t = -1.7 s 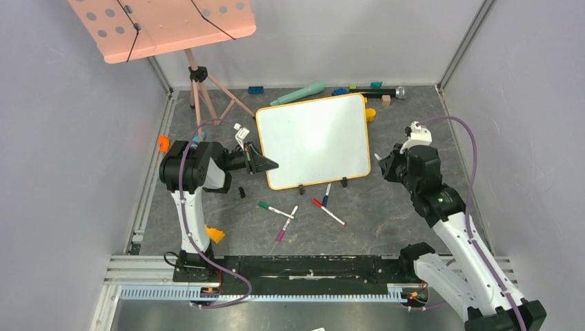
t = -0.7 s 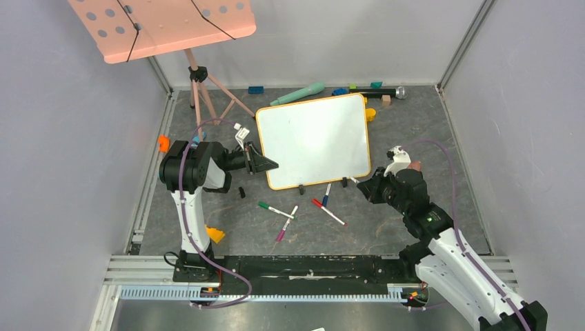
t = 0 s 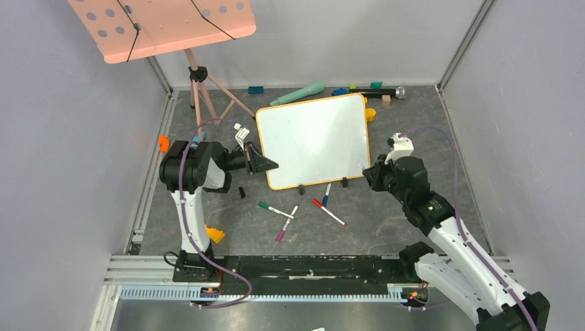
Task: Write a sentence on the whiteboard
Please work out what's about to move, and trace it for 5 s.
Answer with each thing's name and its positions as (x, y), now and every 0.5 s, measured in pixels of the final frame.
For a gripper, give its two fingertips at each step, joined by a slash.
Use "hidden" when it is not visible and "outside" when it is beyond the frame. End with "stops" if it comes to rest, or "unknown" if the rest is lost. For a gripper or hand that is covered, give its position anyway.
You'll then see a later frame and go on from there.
white marker with black tip: (366, 171) (361, 165) (336, 151) (302, 138) (280, 130) (280, 130) (281, 130) (283, 131) (285, 132) stops
robot's right gripper: (365, 171)/(366, 171) (364, 167)/(366, 166) (335, 149)/(337, 149) (297, 133)/(299, 132) (281, 128)/(283, 127) (281, 128)/(283, 127) (282, 129)/(283, 128) (284, 130)/(285, 129) (288, 128)/(289, 127) stops

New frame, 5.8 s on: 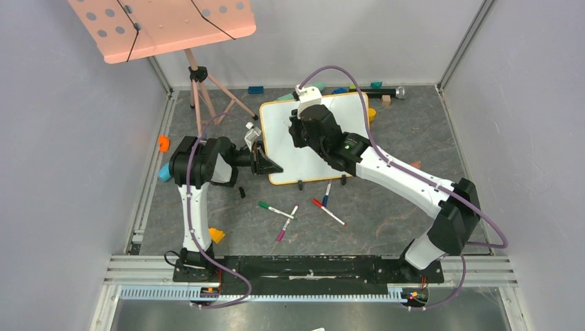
yellow-framed whiteboard: (314, 138) (315, 139) (314, 138) (316, 140) (317, 141) (315, 141) (310, 138) (305, 132) stops
white marker with black tip: (291, 131) (290, 131) (280, 128) (278, 127) (279, 126) (288, 126) (294, 126) (296, 127) (296, 127) (296, 128) (277, 121)
robot's right gripper: (292, 129)/(294, 128) (292, 128)/(293, 128) (281, 127)/(283, 126) (280, 126)/(282, 125) (280, 125)/(281, 125) (290, 124)/(292, 124) (295, 124)/(297, 124) (296, 124)/(298, 124) (297, 124)/(299, 124) (298, 125)/(299, 125) (278, 119)/(280, 119)

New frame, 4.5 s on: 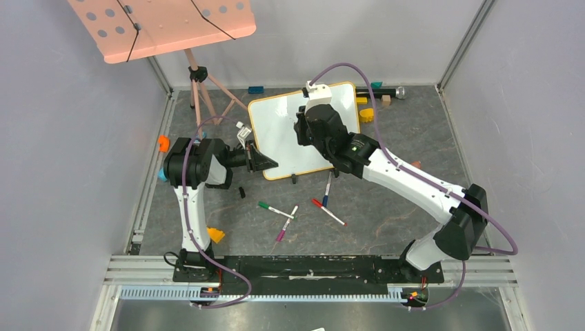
white marker with black tip: (296, 128) (277, 121) (268, 119) (264, 117) (264, 113) (264, 116) (265, 124) (266, 126) (265, 119) (265, 114) (265, 113)
robot's right gripper: (297, 125)/(299, 125) (277, 119)/(279, 119) (265, 118)/(267, 117) (263, 117)/(265, 116) (265, 111)/(266, 110) (264, 113)/(266, 113) (269, 124)/(270, 124) (268, 125)/(269, 125) (266, 111)/(267, 111) stops

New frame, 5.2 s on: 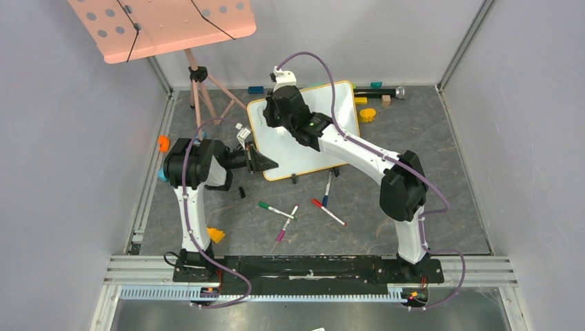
white marker with black tip: (265, 112) (266, 112) (269, 116) (268, 118) (269, 122) (271, 125) (276, 123) (291, 123) (309, 135) (315, 144) (310, 143)
robot's right gripper: (267, 111)/(269, 111) (268, 110)/(270, 110) (273, 115)/(274, 114) (270, 117)/(272, 117) (269, 119)/(270, 119) (273, 124)/(275, 123) (275, 124)/(276, 124) (292, 115)/(294, 115) (311, 137)/(312, 137) (316, 142)/(317, 141) (315, 144)/(316, 143)

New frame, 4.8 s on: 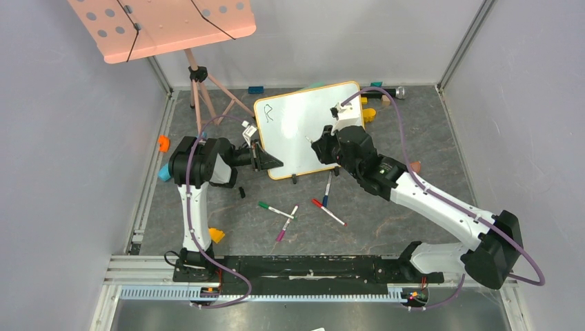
white marker with black tip: (314, 145) (305, 138) (294, 126) (287, 121) (281, 117) (280, 114) stops
robot's right gripper: (315, 143)/(317, 143) (307, 136)/(308, 136) (294, 124)/(296, 123) (286, 117)/(288, 116) (284, 116)/(285, 115) stops

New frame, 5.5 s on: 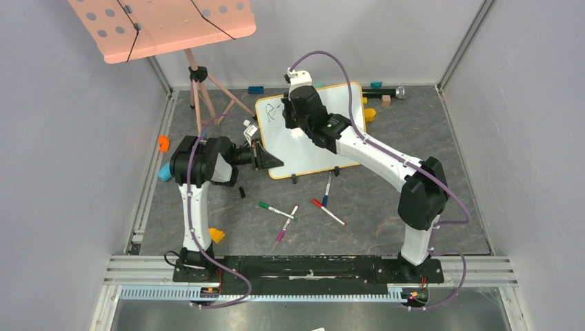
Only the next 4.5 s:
white marker with black tip: (284, 112) (284, 116) (284, 115) (284, 116) (287, 125) (286, 121) (292, 110) stops
robot's right gripper: (286, 112)/(288, 111) (287, 114)/(289, 113) (285, 113)/(287, 113) (286, 113)/(288, 112) (290, 126)/(291, 125) (288, 120)/(289, 120) (294, 110)/(296, 109) stops

